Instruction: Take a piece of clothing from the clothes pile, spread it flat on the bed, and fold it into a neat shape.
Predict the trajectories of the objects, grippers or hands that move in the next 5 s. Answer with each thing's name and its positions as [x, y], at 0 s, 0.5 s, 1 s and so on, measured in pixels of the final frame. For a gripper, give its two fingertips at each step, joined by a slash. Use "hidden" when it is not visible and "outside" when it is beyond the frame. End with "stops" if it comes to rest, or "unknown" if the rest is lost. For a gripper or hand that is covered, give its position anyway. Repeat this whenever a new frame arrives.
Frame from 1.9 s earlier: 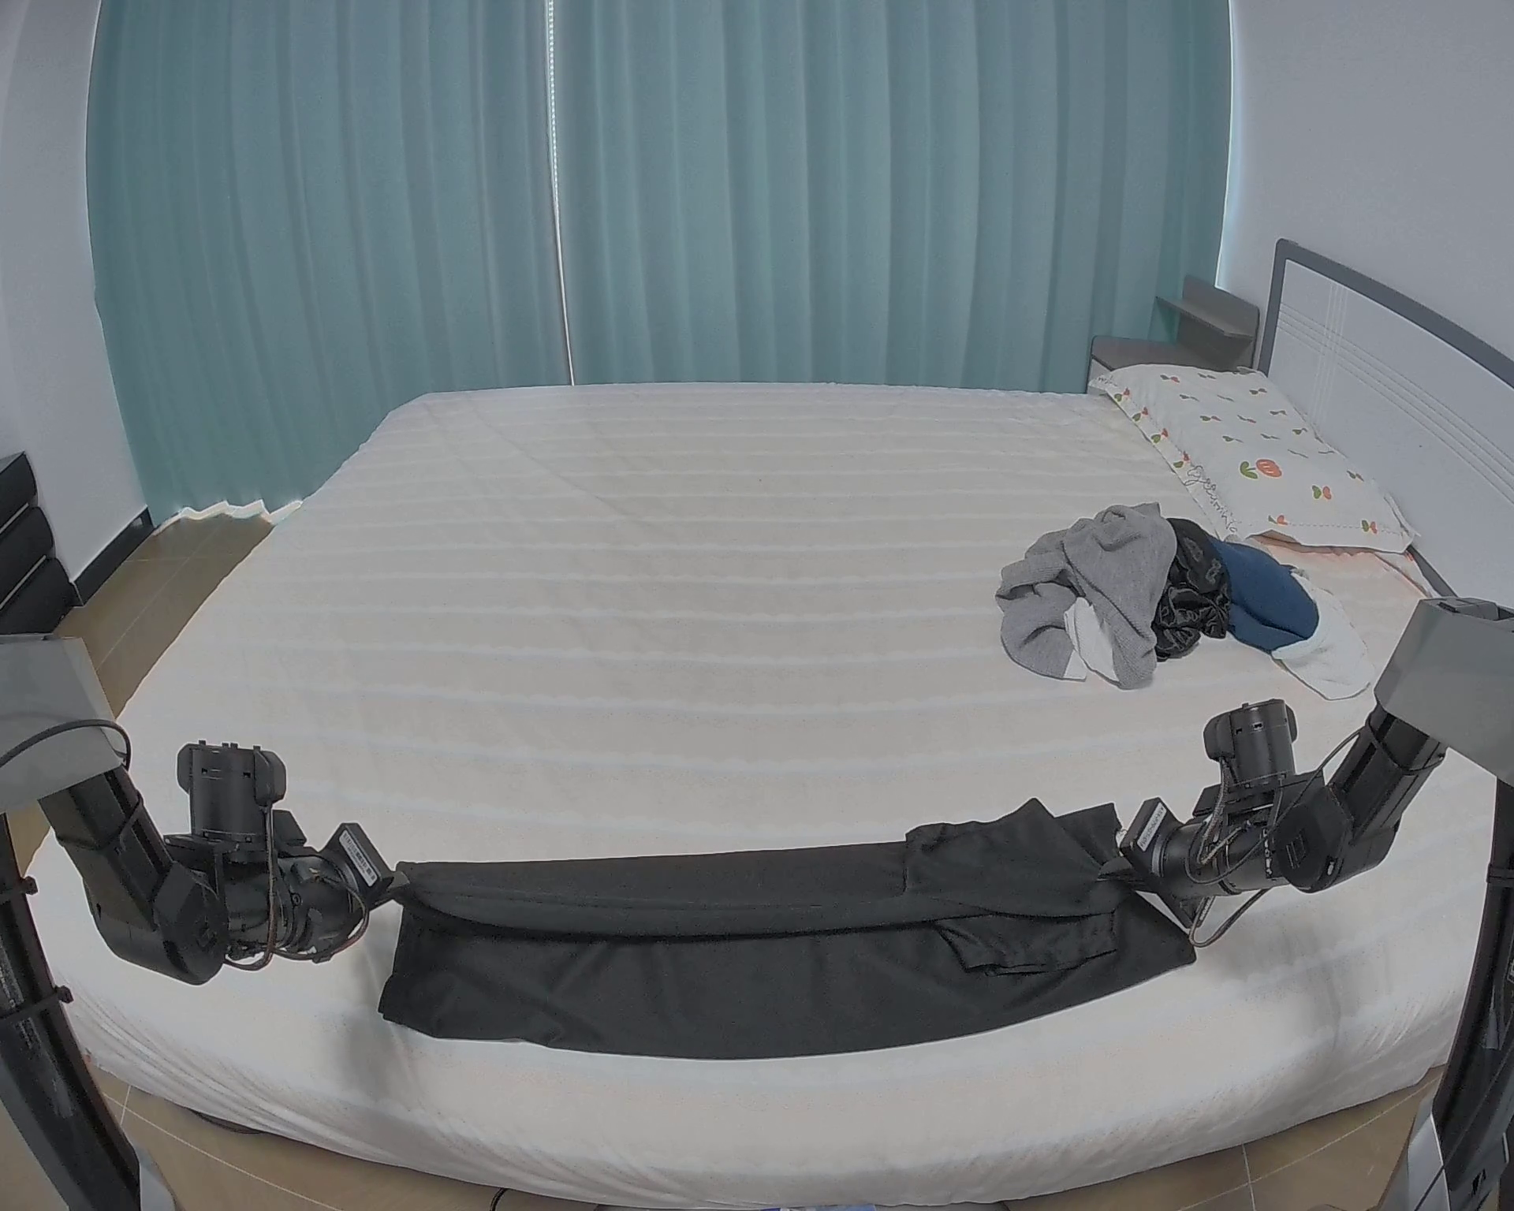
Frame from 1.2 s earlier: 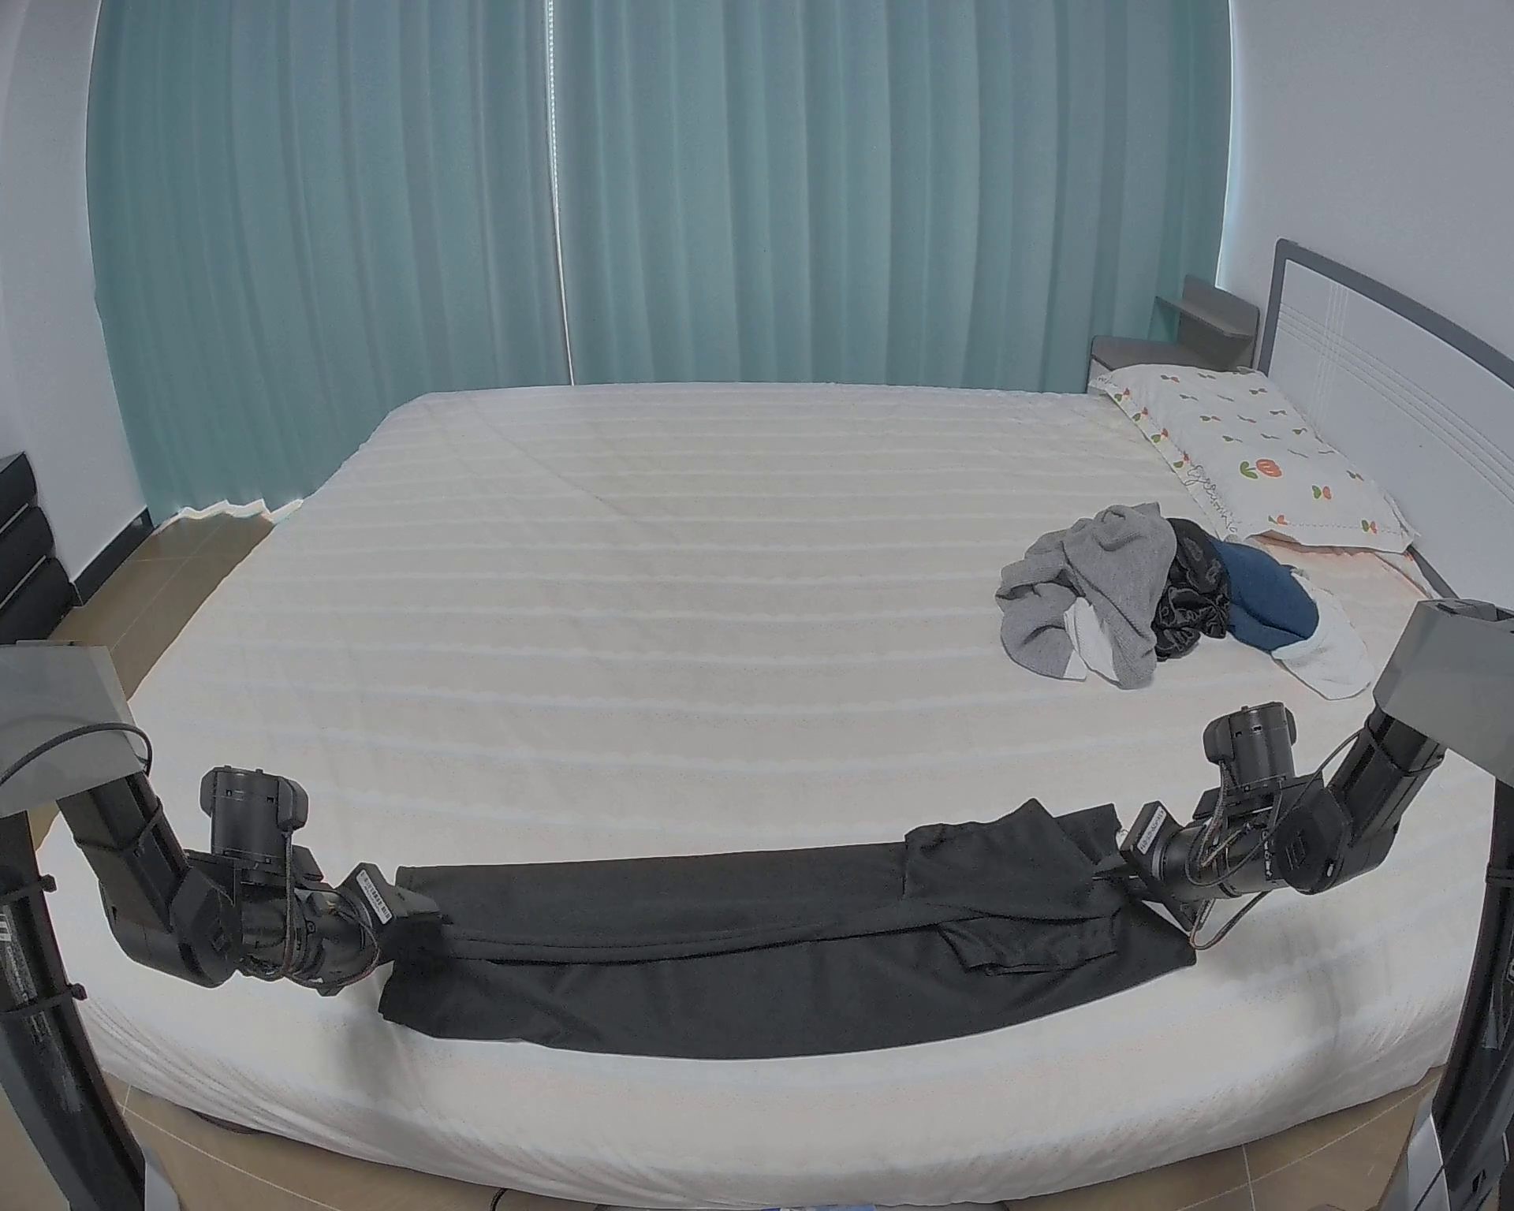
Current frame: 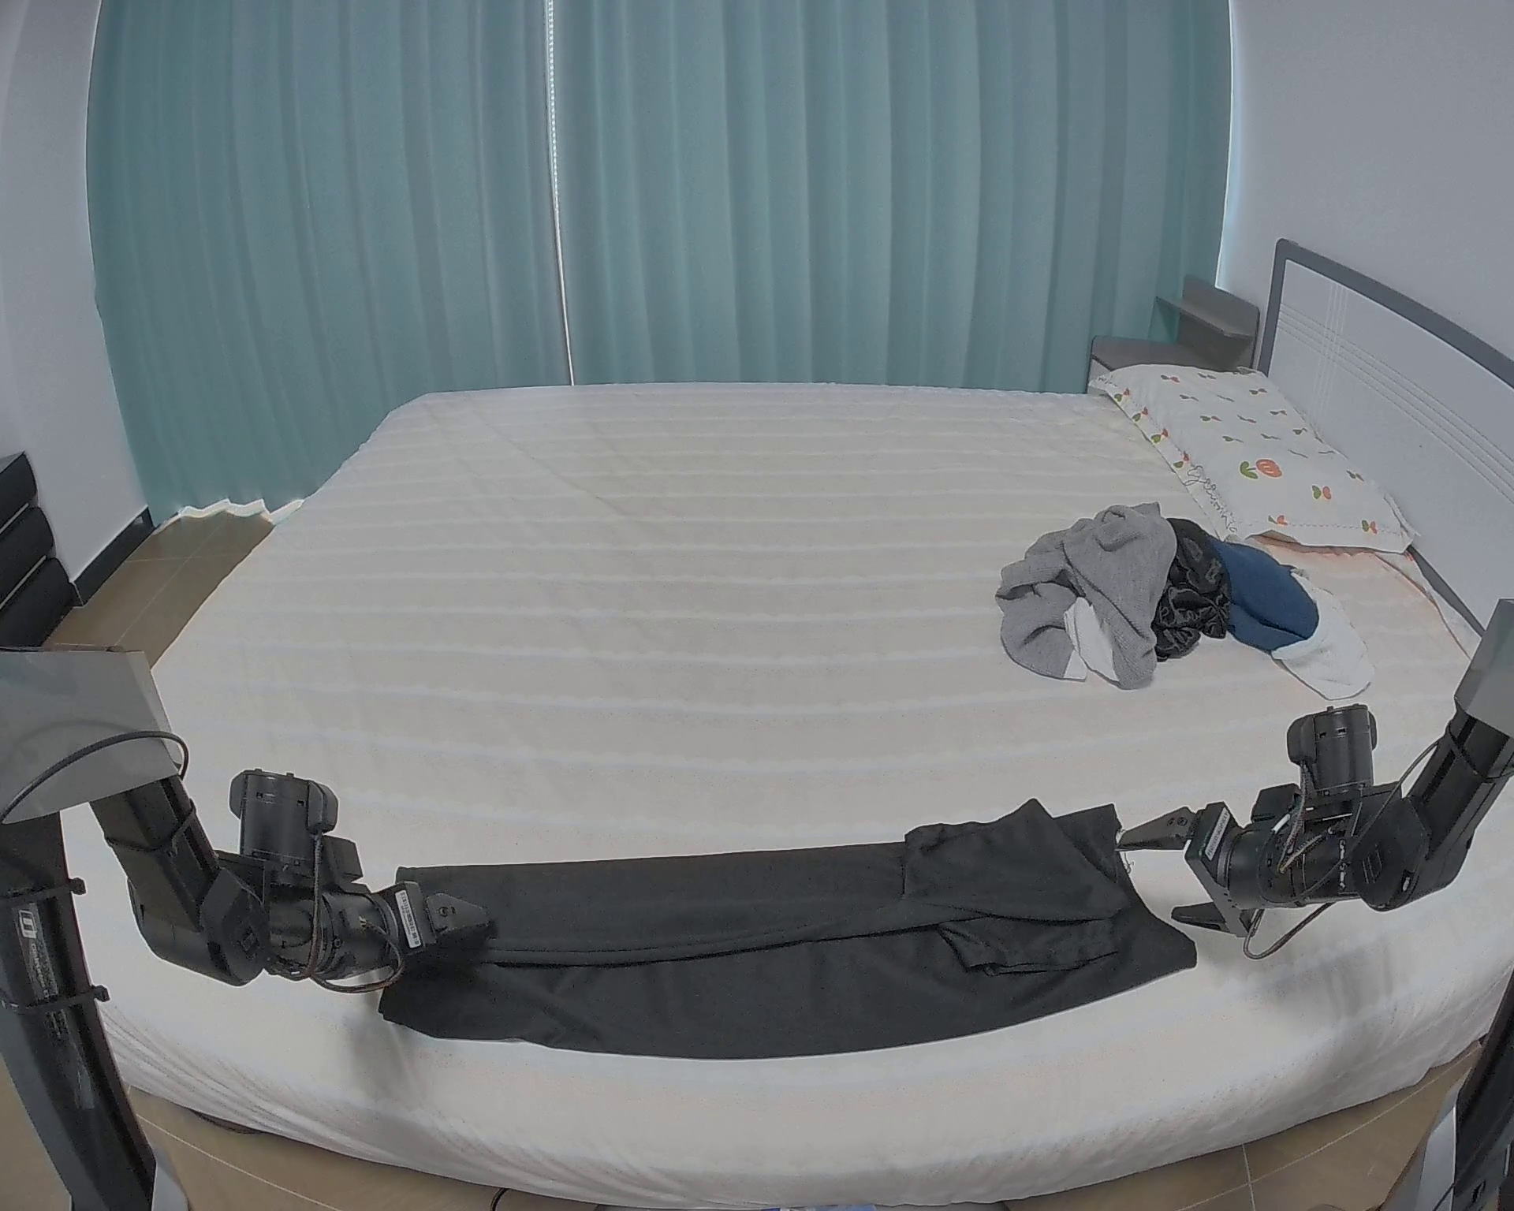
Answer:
black T-shirt: [792, 944] [792, 944] [791, 933] [789, 917] [787, 907] [765, 906] [715, 908] [667, 911] [620, 914] [602, 915] [604, 914]
robot's left gripper: [402, 948]/[484, 920] [440, 942]/[447, 940] [437, 944]/[445, 941] [437, 927]/[444, 924] [438, 889]/[445, 885] [478, 869]/[484, 865] [538, 853]/[546, 848] [619, 833]/[627, 828] [660, 824]/[669, 818] [646, 861]/[744, 798] [597, 879]/[694, 808]
robot's right gripper: [1125, 834]/[1176, 902] [1124, 835]/[1174, 904] [1124, 835]/[1174, 903] [1124, 835]/[1174, 904] [1124, 833]/[1175, 902] [1124, 833]/[1174, 902] [1121, 834]/[1172, 903] [1120, 834]/[1171, 903] [1119, 837]/[1170, 905] [1118, 839]/[1170, 907] [1089, 842]/[1145, 906]

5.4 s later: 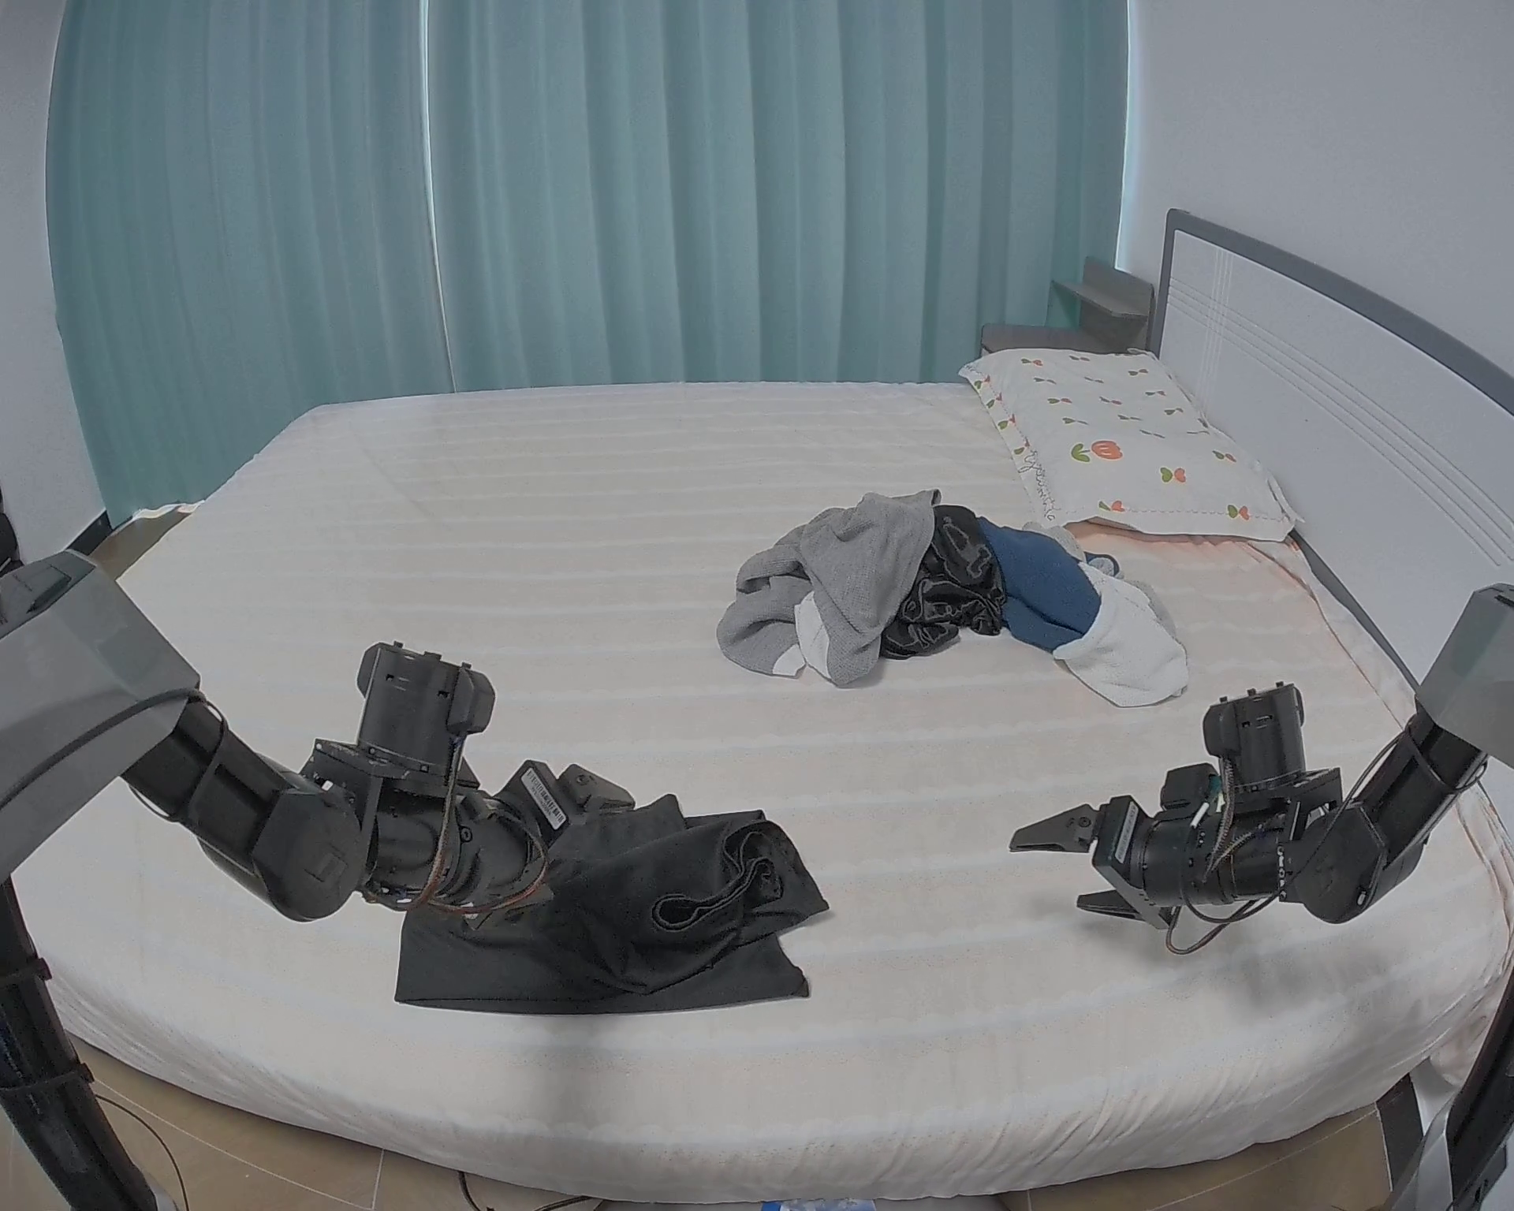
black T-shirt: [606, 913] [688, 919] [745, 925] [746, 925] [752, 925] stops
robot's left gripper: [541, 897]/[619, 811] [497, 920]/[565, 830] [485, 923]/[547, 831] [485, 926]/[547, 834] [484, 927]/[546, 835] [485, 927]/[546, 834] [486, 929]/[547, 837] [495, 927]/[554, 834] [497, 931]/[556, 839] [518, 890]/[577, 801] [545, 869]/[622, 803]
robot's right gripper: [1005, 829]/[1071, 886] [917, 820]/[991, 871] [842, 858]/[931, 891] [843, 901]/[915, 913] [911, 921]/[916, 922] [977, 945]/[982, 945] [951, 900]/[1038, 913] [900, 776]/[975, 827] [876, 791]/[929, 829] [923, 795]/[927, 798] [936, 789]/[939, 792]

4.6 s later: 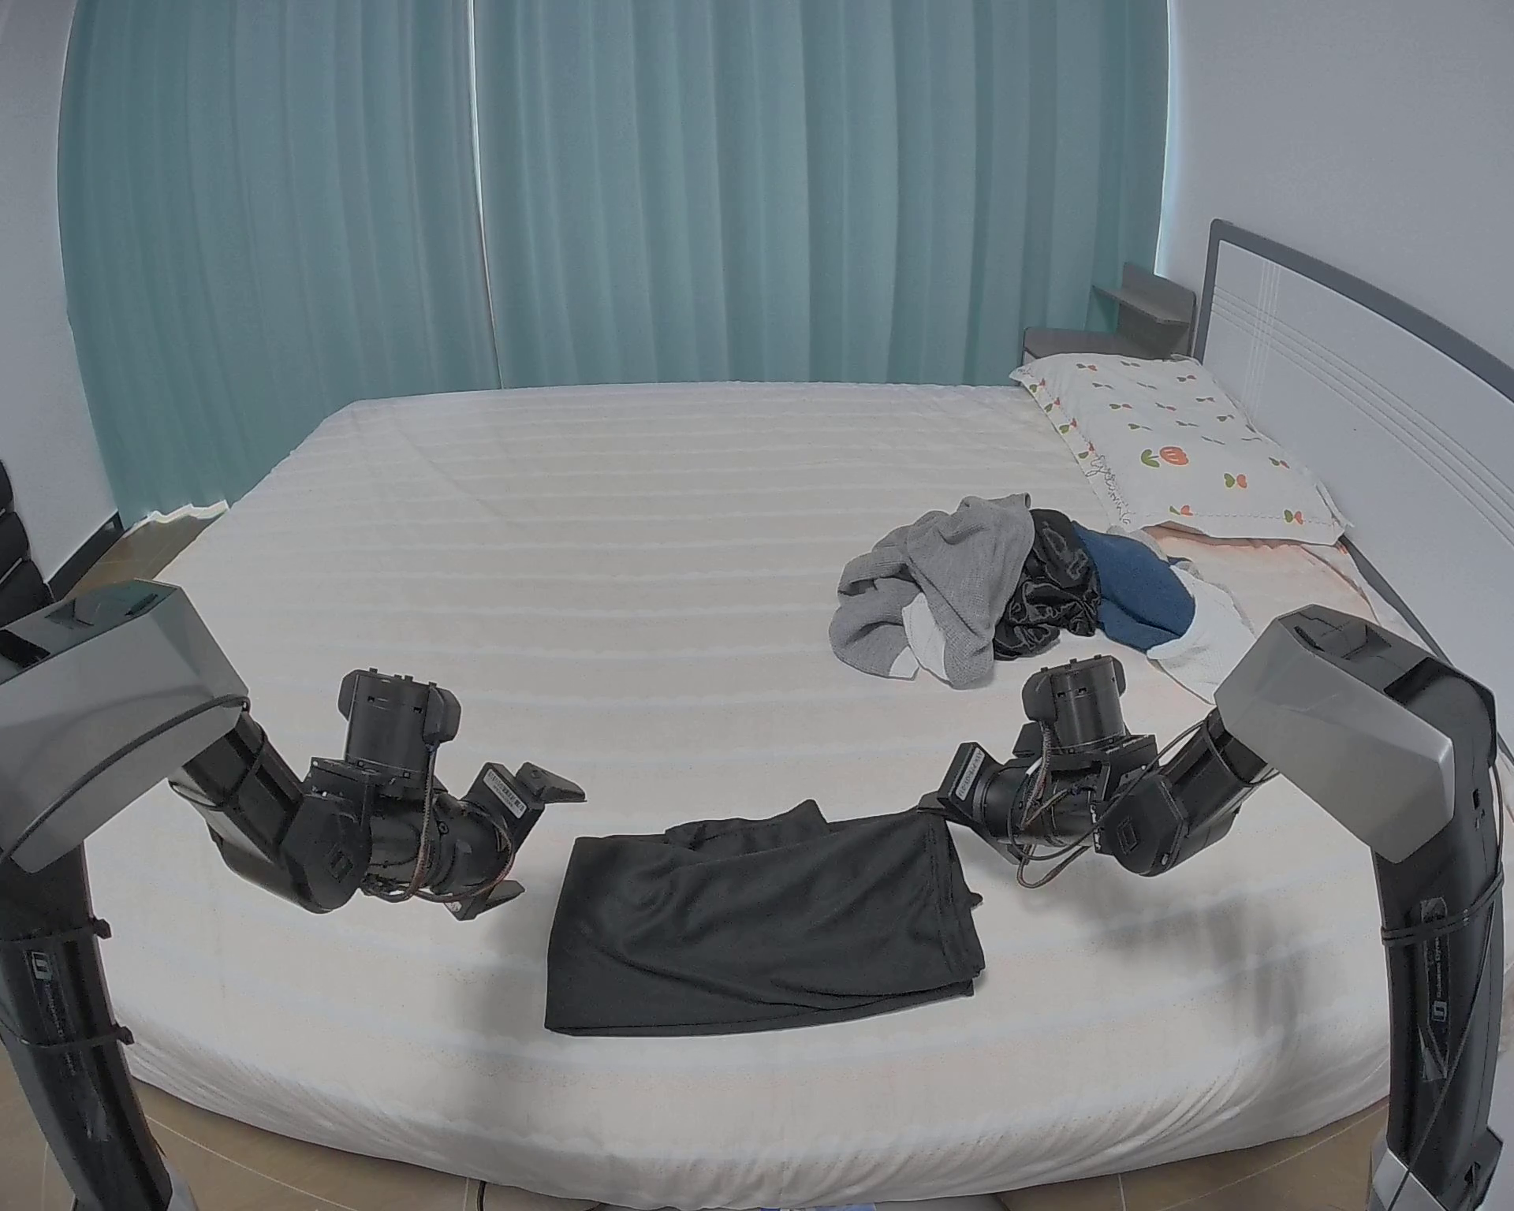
robot's left gripper: [522, 882]/[584, 797] [552, 867]/[629, 802] [583, 844]/[588, 841] [567, 840]/[571, 836] [564, 843]/[568, 839] [529, 875]/[603, 809] [509, 914]/[574, 835] [493, 915]/[554, 831] stops
robot's right gripper: [927, 790]/[930, 793] [937, 789]/[940, 792] [937, 787]/[940, 790] [939, 773]/[943, 776] [932, 781]/[939, 788] [914, 766]/[978, 823] [930, 863]/[1004, 909] [962, 917]/[965, 920] [975, 928]/[980, 930] [945, 903]/[1019, 940] [916, 794]/[984, 848]

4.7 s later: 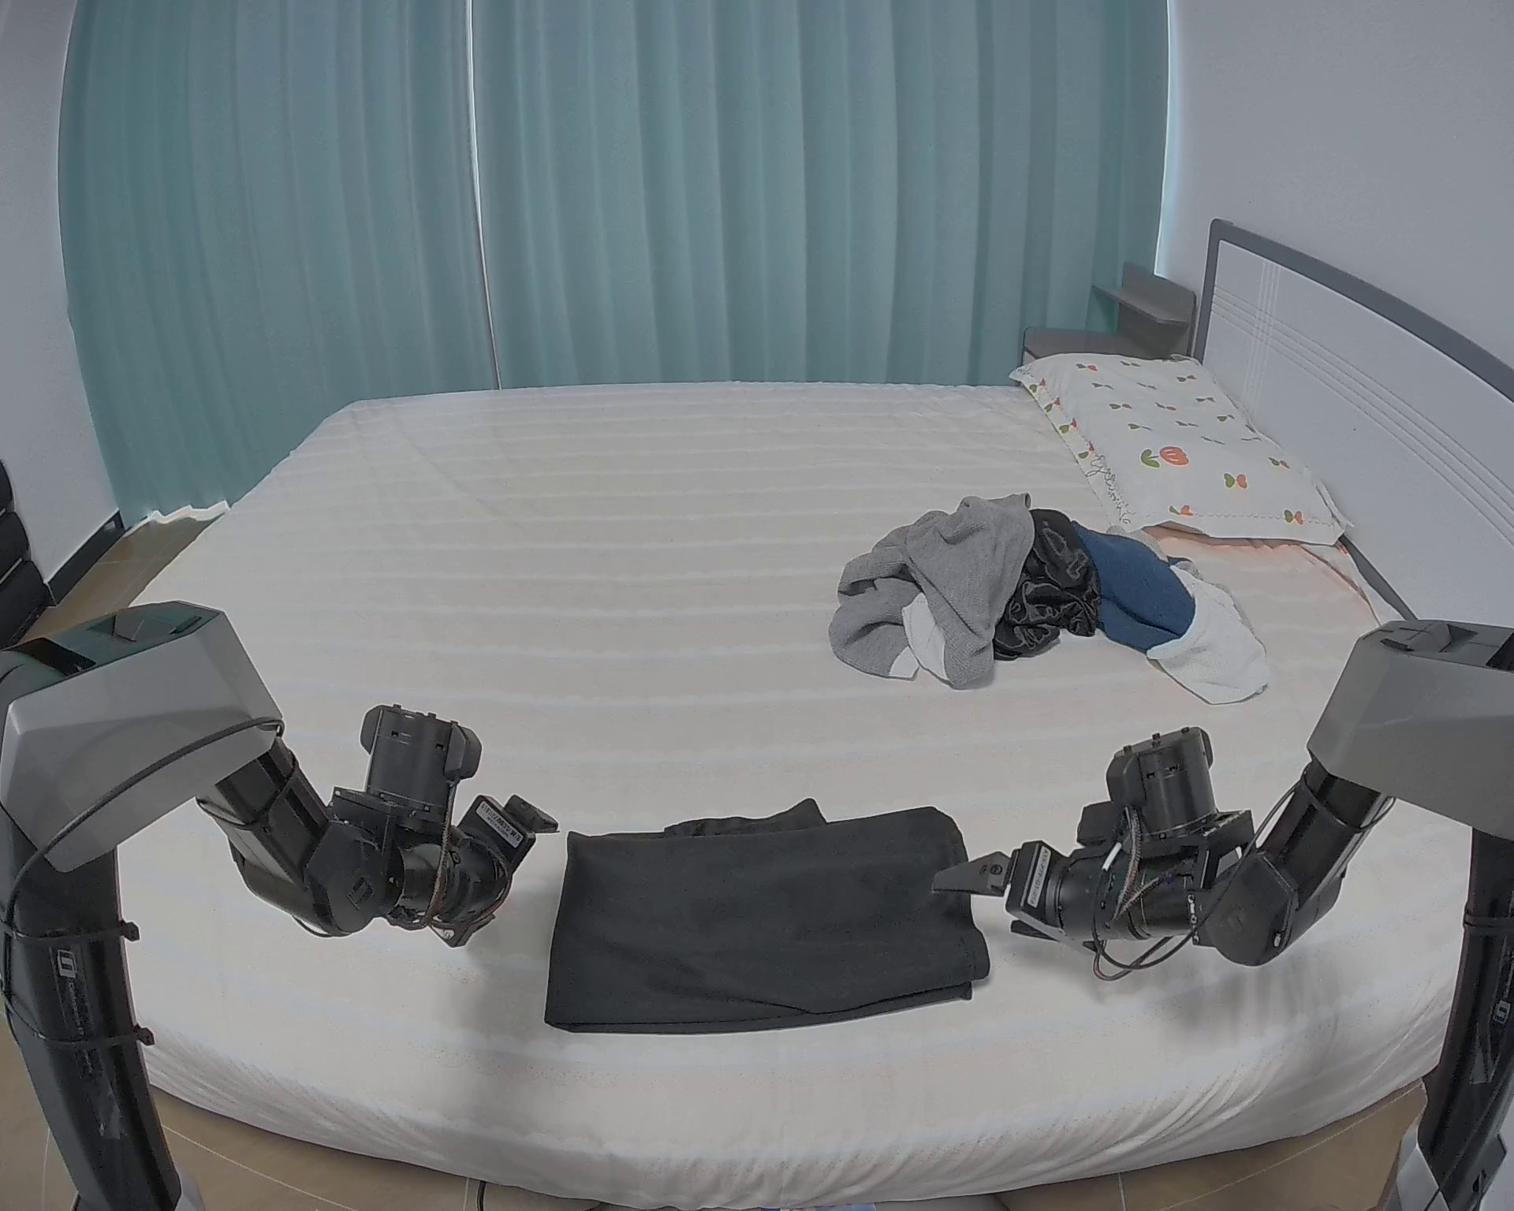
black T-shirt: [764, 922] [765, 922] [767, 922] [769, 922] [769, 919] [767, 903] [766, 887] [766, 887] [766, 887] [764, 887] [762, 874]
robot's left gripper: [491, 913]/[551, 829] [491, 916]/[551, 831] [491, 917]/[550, 831] [491, 916]/[550, 830] [494, 923]/[554, 838] [496, 928]/[558, 843] [531, 924]/[612, 861] [554, 892]/[635, 847] [585, 883]/[616, 865] [581, 879]/[586, 876] [581, 875]/[585, 872]
robot's right gripper: [938, 860]/[1012, 904] [903, 774]/[968, 832] [937, 803]/[940, 806] [939, 798]/[947, 806] [932, 782]/[993, 842] [982, 801]/[1041, 864] [998, 809]/[1052, 873] stops

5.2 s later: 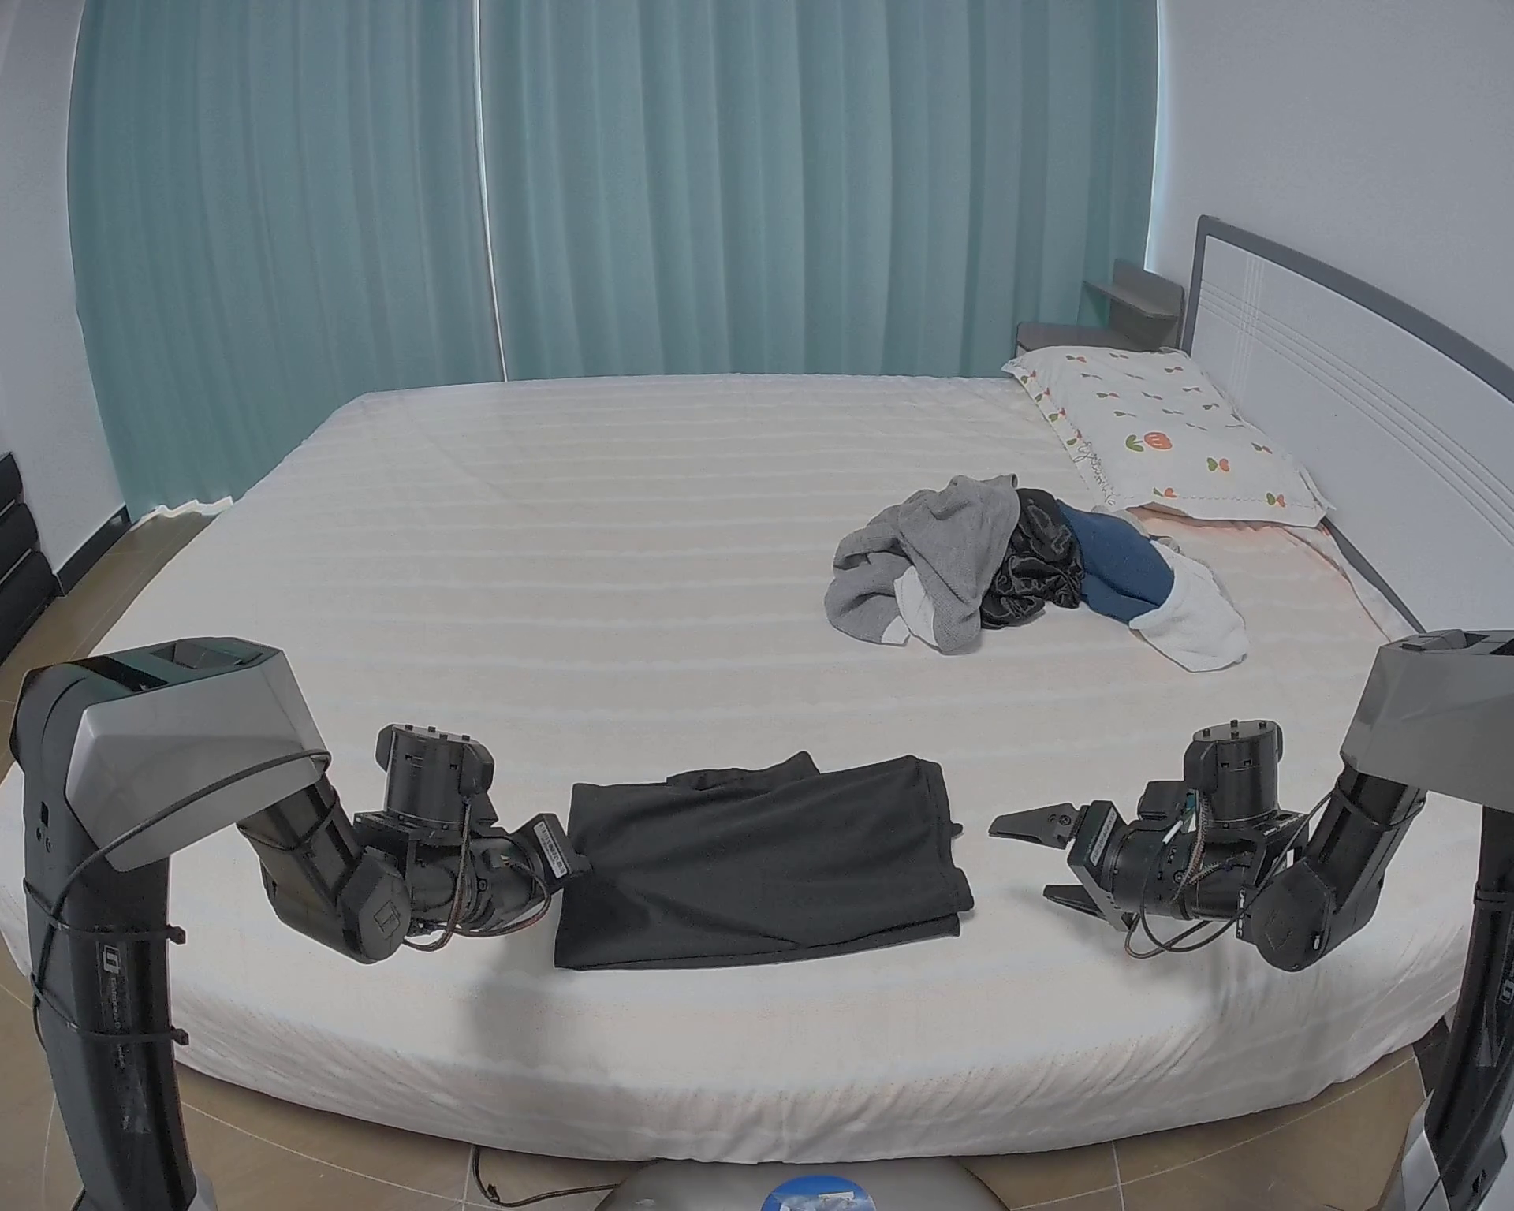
black T-shirt: [762, 866] [762, 851] [757, 851] [738, 858] [727, 865] [720, 872] [715, 879] stops
robot's left gripper: [580, 862]/[585, 859] [581, 838]/[585, 835] [565, 835]/[569, 831] [547, 832]/[551, 828] [532, 837]/[536, 833] [527, 840]/[531, 836] [529, 853]/[535, 848] [495, 887]/[561, 825] [445, 871]/[516, 804] [342, 807]/[415, 728] [196, 752]/[280, 679]
robot's right gripper: [997, 816]/[1049, 879] [997, 817]/[1048, 880] [995, 819]/[1046, 882] [993, 820]/[1045, 882] [987, 815]/[1039, 877] [966, 812]/[1020, 872] [960, 817]/[1016, 876] [958, 819]/[1014, 879] [961, 804]/[1020, 864] [1023, 757]/[1096, 809] [1156, 728]/[1234, 753]

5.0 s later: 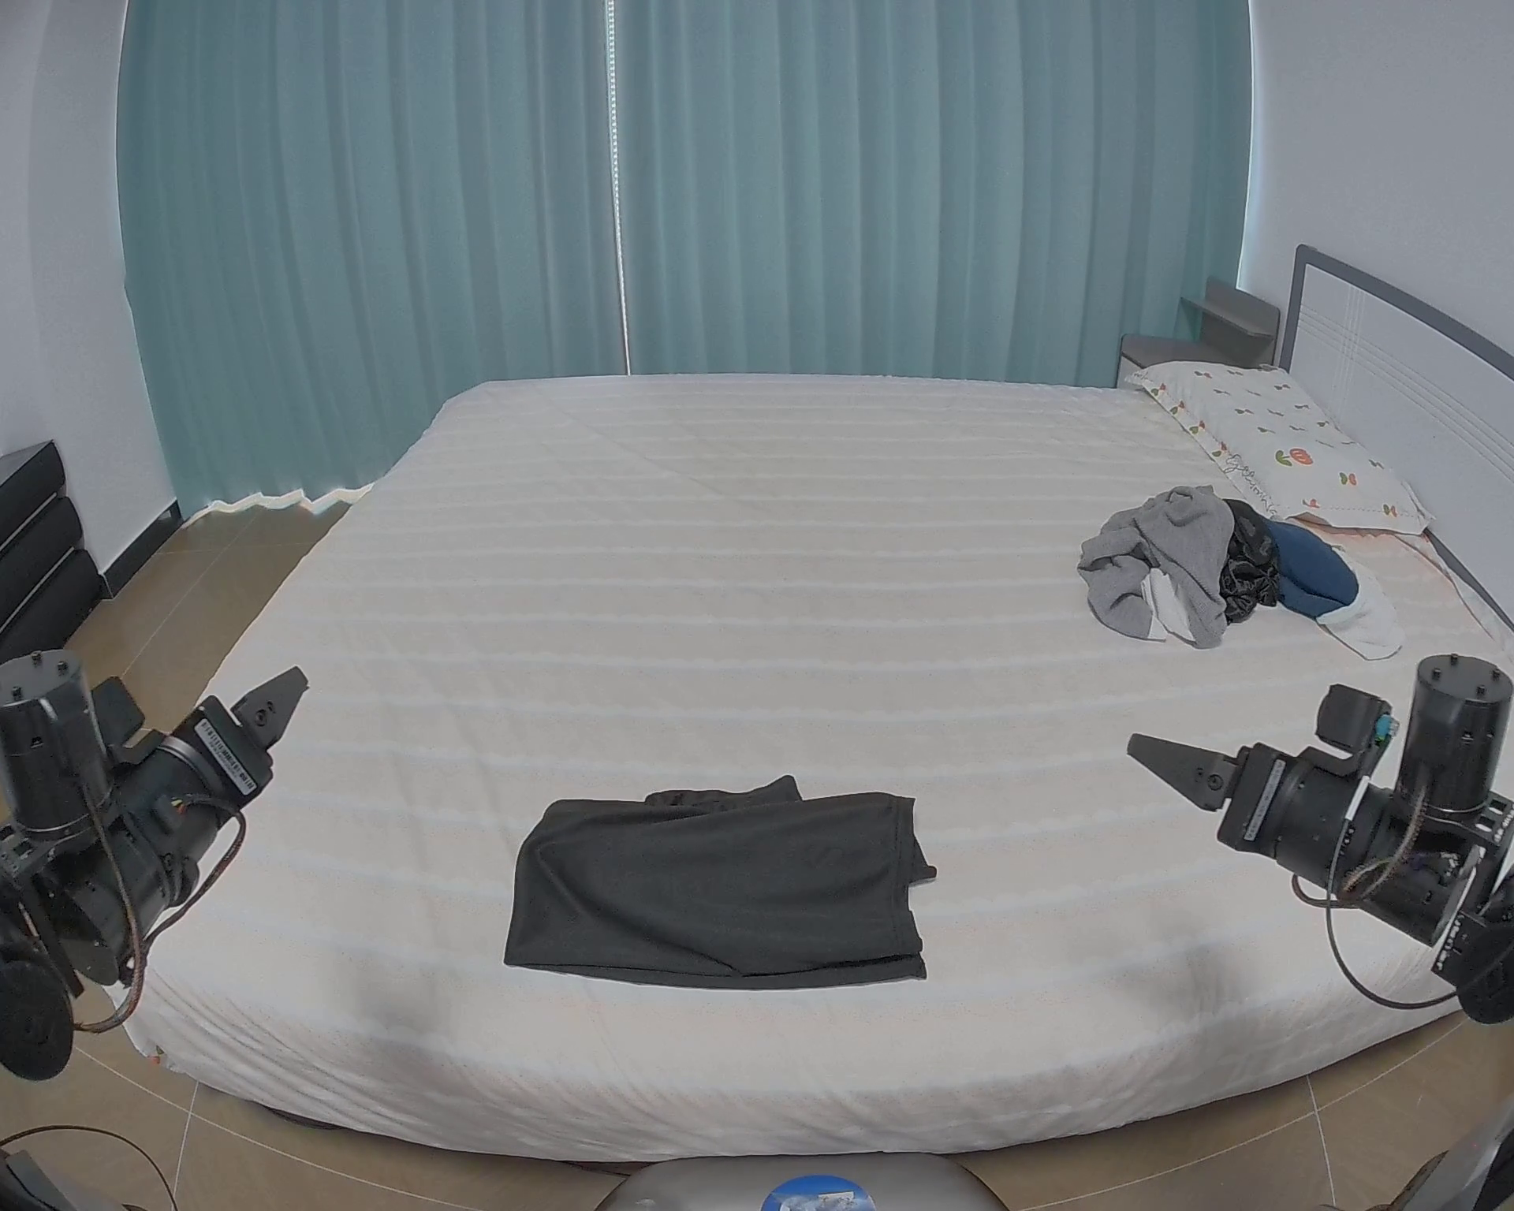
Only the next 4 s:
robot's left gripper: [196, 752]/[280, 679] [48, 776]/[130, 724] outside/[1, 810] outside outside [38, 987]/[139, 1033] [74, 1008]/[181, 1068] [74, 1008]/[181, 1068] unknown
robot's right gripper: [1156, 728]/[1234, 753] [1290, 780]/[1363, 777] [1376, 971]/[1447, 922] [1445, 1006]/outside [1447, 981]/outside [1427, 1013]/[1508, 949] [1407, 1037]/[1486, 969] [1401, 1042]/[1489, 965] unknown

